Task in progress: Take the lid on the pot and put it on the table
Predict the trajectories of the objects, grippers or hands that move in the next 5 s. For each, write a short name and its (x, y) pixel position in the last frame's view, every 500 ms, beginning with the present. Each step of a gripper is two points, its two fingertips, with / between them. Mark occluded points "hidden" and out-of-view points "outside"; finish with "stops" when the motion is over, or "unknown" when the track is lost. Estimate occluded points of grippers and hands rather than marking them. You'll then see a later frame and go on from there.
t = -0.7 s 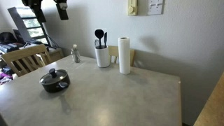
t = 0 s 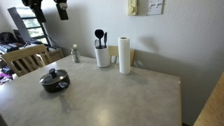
gripper: (66, 19)/(45, 22) (67, 22)/(45, 24) (72, 38)/(48, 39) (73, 47)/(49, 47) (70, 46)/(47, 47) (59, 49)/(37, 51) (56, 52)/(35, 54) (56, 54)/(37, 56) (57, 59)/(40, 61) (56, 59)/(39, 61) (58, 68)/(42, 71)

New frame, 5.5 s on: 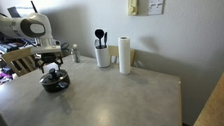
glass lid with black knob: (54, 76) (53, 76) (53, 75) (53, 68) (62, 67) (74, 79) (86, 93) (87, 104) (86, 107) stops
gripper: (59, 70)/(44, 73) (58, 72)/(50, 73) (55, 70)/(49, 72) (56, 62)/(49, 64) (65, 60)/(57, 62) (77, 69)/(69, 71) (89, 85)/(81, 88) (90, 98)/(82, 100) (89, 101)/(81, 103) (92, 97)/(78, 100) (89, 83)/(71, 88)

